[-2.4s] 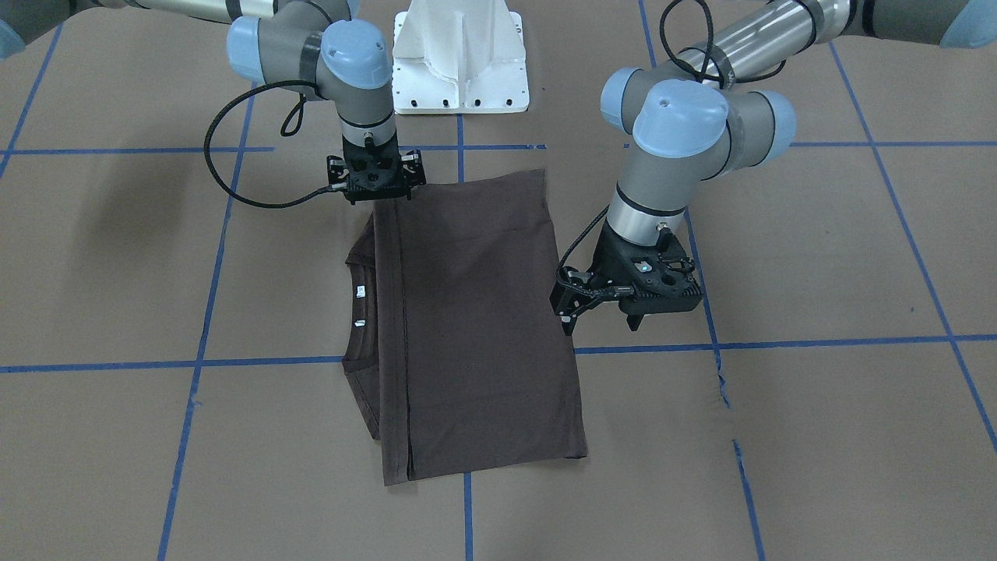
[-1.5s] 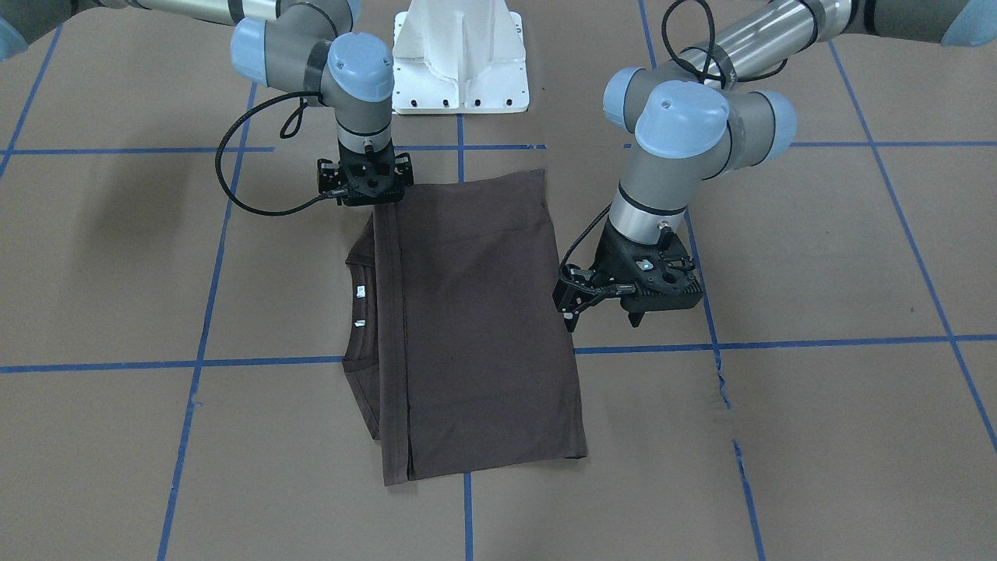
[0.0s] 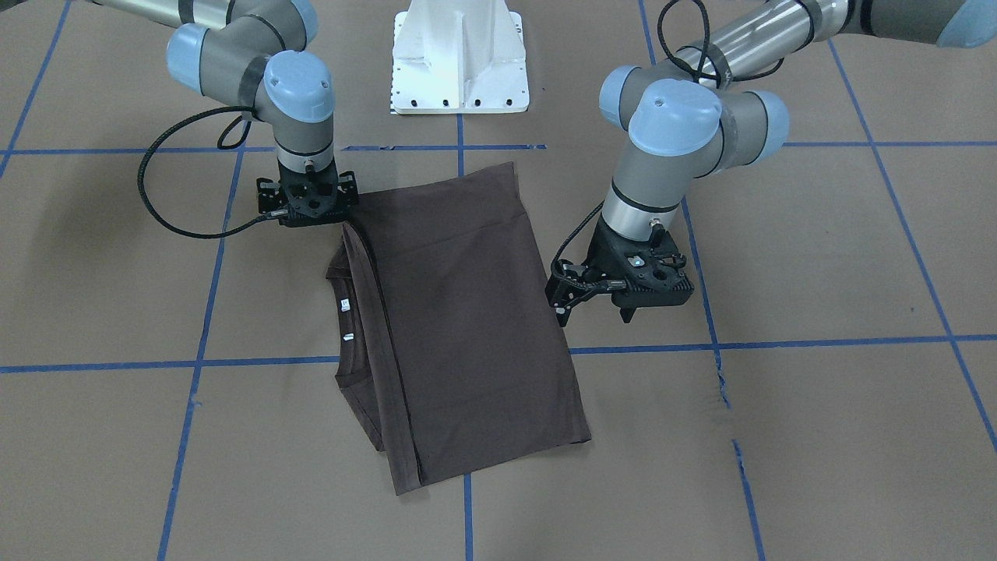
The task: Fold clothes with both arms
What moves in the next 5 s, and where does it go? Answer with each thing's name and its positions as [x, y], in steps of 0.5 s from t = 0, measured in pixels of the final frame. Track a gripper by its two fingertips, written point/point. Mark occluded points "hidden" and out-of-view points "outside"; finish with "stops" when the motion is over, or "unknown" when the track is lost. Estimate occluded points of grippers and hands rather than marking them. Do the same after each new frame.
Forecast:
robot's left gripper: [618, 325]/[559, 327] [616, 323]/[557, 326] [615, 320]/[555, 321] [621, 318]/[562, 319] [571, 255]/[521, 261] [528, 184]/[483, 195] [519, 165]/[477, 177] [514, 170]/[475, 181] [502, 176]/[486, 181] [495, 173]/[494, 173] [505, 171]/[504, 171]
robot's right gripper: [336, 216]/[283, 222] [307, 232]/[252, 239] [345, 262]/[287, 270] [374, 298]/[315, 308] [391, 282]/[332, 296] [386, 274]/[327, 288] [383, 276]/[323, 290] [380, 278]/[320, 292] [379, 279]/[319, 292] [377, 278]/[317, 289] [388, 241]/[334, 238]

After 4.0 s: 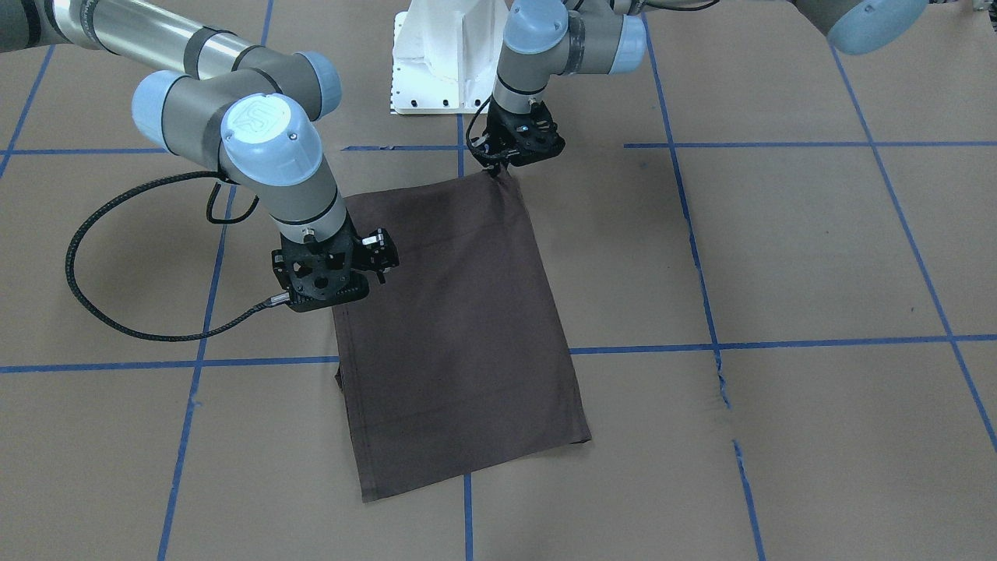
robot's left gripper: [501, 177]/[487, 180] [495, 172]/[494, 172] [506, 172]/[505, 172] stops
robot's right gripper: [379, 279]/[319, 292] [377, 278]/[318, 288] [388, 236]/[335, 232] [393, 203]/[348, 187] [397, 197]/[356, 179] [391, 206]/[350, 186] [383, 210]/[342, 190] [382, 210]/[342, 189] [381, 209]/[342, 189] [378, 209]/[352, 196] [378, 210]/[356, 199]

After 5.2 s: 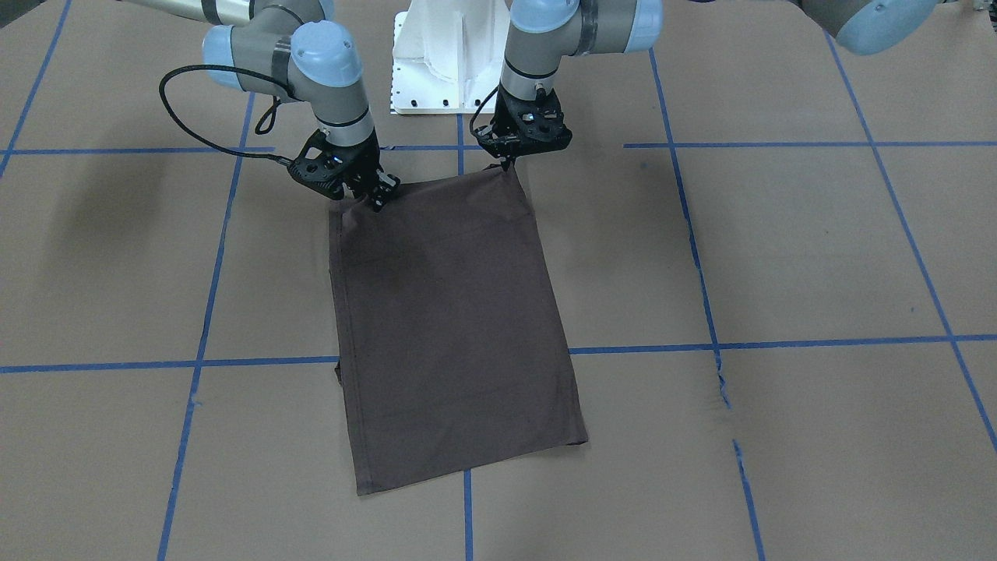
dark brown T-shirt: [452, 329] [453, 328] [453, 322] [453, 308] [452, 293] [452, 289] [455, 315] [453, 338] [450, 349] stops
robot's left gripper: [505, 173]/[504, 173] [505, 173]/[504, 174] [506, 162]/[505, 162] [524, 124]/[523, 124] [519, 112]/[517, 112] [527, 171]/[526, 171] [537, 258]/[536, 258] [549, 337]/[546, 337] [639, 447]/[602, 454] [696, 415]/[637, 419] [854, 357]/[789, 348]
robot's right gripper: [379, 210]/[360, 201] [376, 207]/[374, 206] [386, 194]/[384, 193] [397, 144]/[395, 143] [392, 156]/[390, 155] [373, 218]/[371, 217] [390, 285]/[387, 284] [392, 359]/[390, 358] [381, 441]/[349, 424] [327, 460]/[263, 440] [103, 405]/[21, 406]

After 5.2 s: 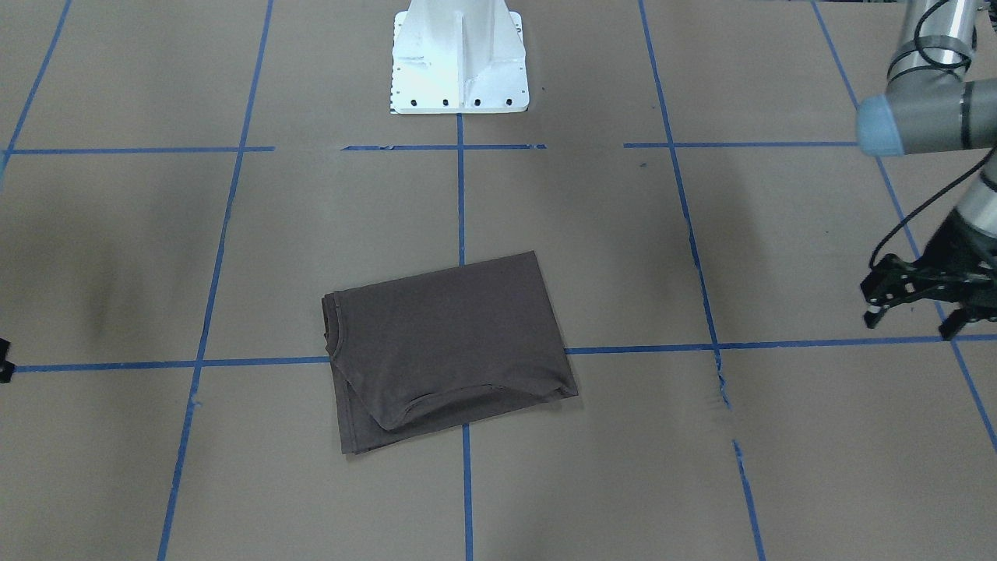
robot's left gripper: [938, 343]/[866, 330] outside outside outside outside outside outside outside outside outside outside
robot's right gripper: [10, 375]/outside outside outside outside outside outside outside outside stops

